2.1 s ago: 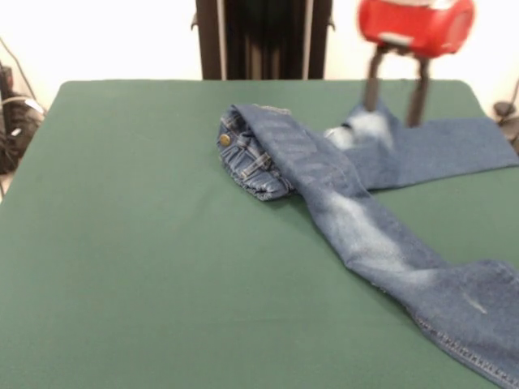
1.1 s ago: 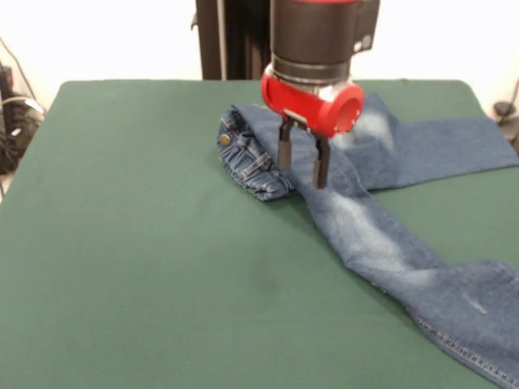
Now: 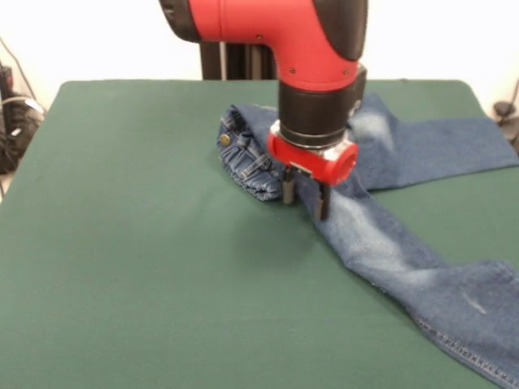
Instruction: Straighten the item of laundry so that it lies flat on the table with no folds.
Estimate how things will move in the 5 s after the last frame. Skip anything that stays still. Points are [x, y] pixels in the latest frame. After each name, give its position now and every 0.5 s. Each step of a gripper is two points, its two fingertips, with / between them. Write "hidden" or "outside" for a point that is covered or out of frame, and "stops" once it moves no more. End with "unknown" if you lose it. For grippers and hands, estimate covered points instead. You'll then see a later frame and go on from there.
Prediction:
gripper: [315, 216]/[291, 203] [282, 228]/[259, 215] [282, 228]/[259, 215] [286, 213]/[262, 201] [287, 185]/[262, 173] [287, 178]/[262, 166] [289, 179]/[265, 168] [288, 172]/[264, 160] [281, 173]/[258, 162] [275, 196]/[253, 185] [275, 197]/[252, 186]

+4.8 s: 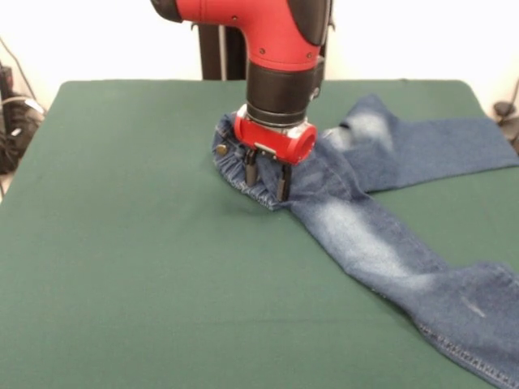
blue jeans: [380, 218] [380, 219] [378, 221] [378, 221] [377, 218] [378, 214] [380, 213] [377, 214] [365, 215] [337, 269] [323, 285]
gripper: [275, 197]/[252, 186] [275, 198]/[252, 186] [260, 198]/[259, 197] [261, 197]/[259, 197] [265, 178]/[263, 177] [278, 117]/[276, 116] [294, 105]/[293, 104] [294, 93]/[292, 93] [278, 80]/[276, 79] [264, 67]/[248, 62] [242, 47]/[201, 36]

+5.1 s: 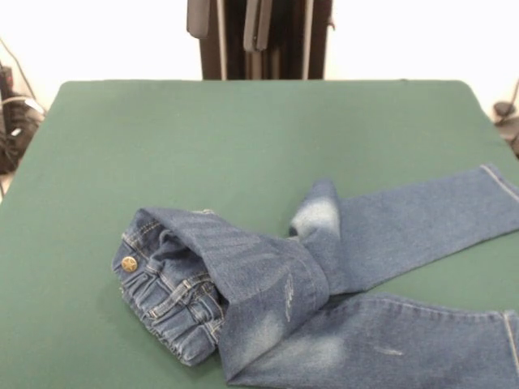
gripper: [242, 44]/[201, 33] [242, 59]/[200, 48] [257, 118]/[214, 103] [308, 181]/[267, 164] [372, 210]/[331, 194] [436, 216]/[394, 202] [469, 232]/[426, 218] [469, 284]/[425, 269] [469, 325]/[426, 308] [491, 327]/[448, 311] [497, 328]/[454, 312]

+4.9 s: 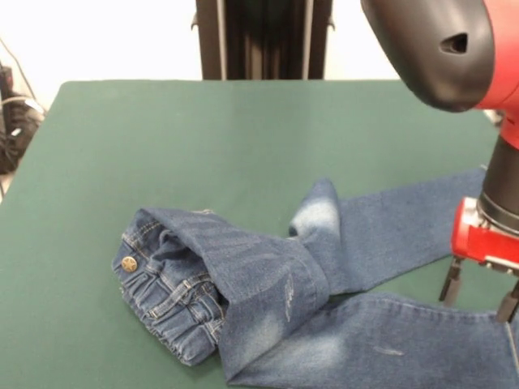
blue jeans: [321, 285] [321, 285] [321, 285] [321, 286] [321, 286] [321, 286] [325, 284] [329, 270] [332, 246] [323, 223] [310, 214]
gripper: [497, 324]/[454, 309] [496, 342]/[454, 327] [480, 351]/[439, 336] [482, 355]/[442, 340] [459, 348]/[459, 348] [459, 348]/[459, 348] [474, 324]/[474, 324] [508, 212]/[508, 212] [489, 91]/[489, 91] [465, 3]/[465, 3] outside

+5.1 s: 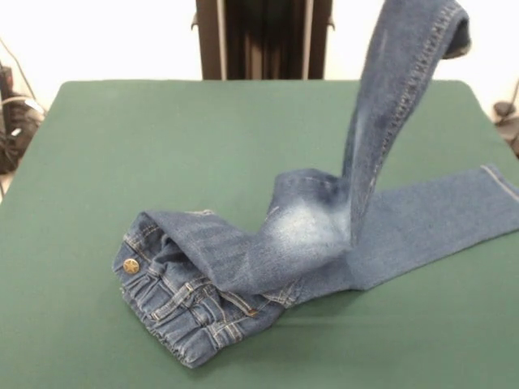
blue jeans: [307, 212] [297, 213] [295, 212] [294, 208] [288, 222] [287, 229] [289, 228] [291, 223] [294, 220] [298, 216] [302, 210]
gripper: outside outside outside outside [282, 35]/[282, 35] [264, 84]/[264, 84] [296, 77]/[296, 77] [314, 63]/[314, 63] [333, 53]/[333, 53] [358, 45]/[358, 45] [388, 22]/[388, 22]

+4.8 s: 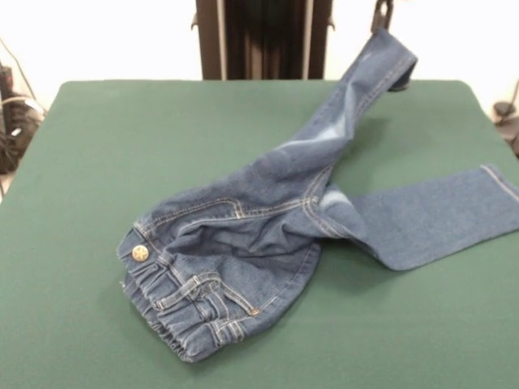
gripper: [378, 35]/[378, 35] [381, 18]/[381, 18] [381, 26]/[373, 22] [389, 22]/[372, 15] [392, 7]/outside [396, 17]/[375, 8] [401, 56]/[375, 47] [373, 117]/[346, 104] [345, 178]/[317, 160] [312, 263]/[285, 242] [289, 325]/[264, 302]

